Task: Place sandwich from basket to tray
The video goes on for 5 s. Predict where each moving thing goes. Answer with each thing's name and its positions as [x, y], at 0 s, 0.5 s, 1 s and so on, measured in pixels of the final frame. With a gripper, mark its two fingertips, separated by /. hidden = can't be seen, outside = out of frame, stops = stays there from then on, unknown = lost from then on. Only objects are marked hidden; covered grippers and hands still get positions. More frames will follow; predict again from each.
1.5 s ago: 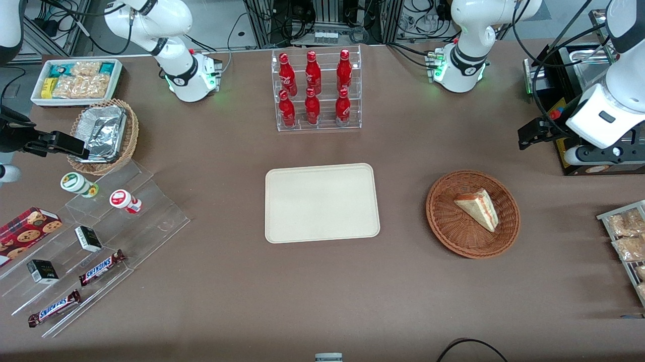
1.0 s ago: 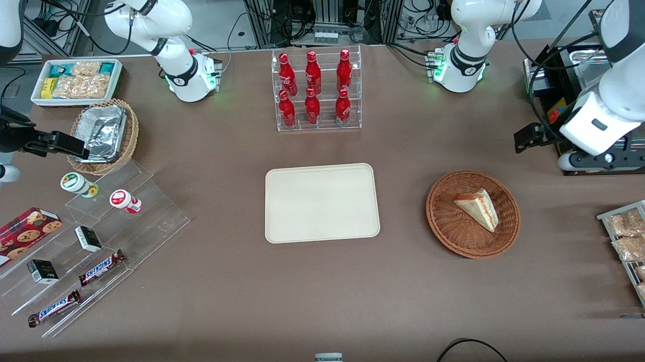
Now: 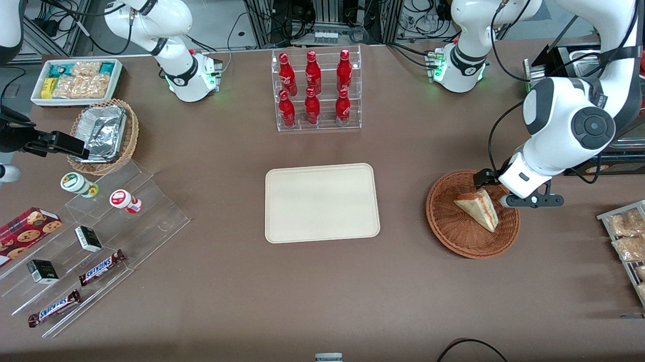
triangular sandwich: [480, 209] [480, 209] [480, 209] [480, 209] [480, 209] [480, 209] [470, 207] [456, 204] [400, 207] [352, 202] [324, 197]
gripper: [479, 186]/[511, 186] [479, 196]/[506, 185] [479, 204]/[499, 185] [478, 202]/[496, 183] [476, 209]/[492, 190] [473, 210]/[485, 191] [476, 203]/[481, 196] [454, 194]/[458, 192] [399, 190]/[403, 189] [351, 185]/[355, 184] [321, 181]/[325, 180]

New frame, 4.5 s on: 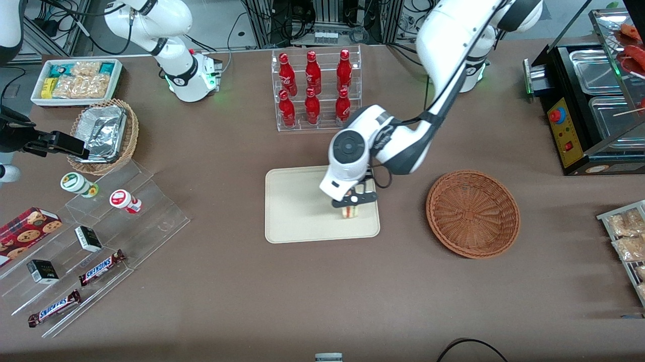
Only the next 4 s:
triangular sandwich: [349, 201] [324, 197] [324, 203] stops
gripper: [347, 185]/[352, 184] [320, 181]/[324, 180] [321, 189]/[325, 188] [323, 195]/[327, 194] [313, 198]/[333, 192] [314, 193]/[342, 186] [349, 194]/[380, 187] [404, 191]/[437, 187] [467, 176]/[503, 177]

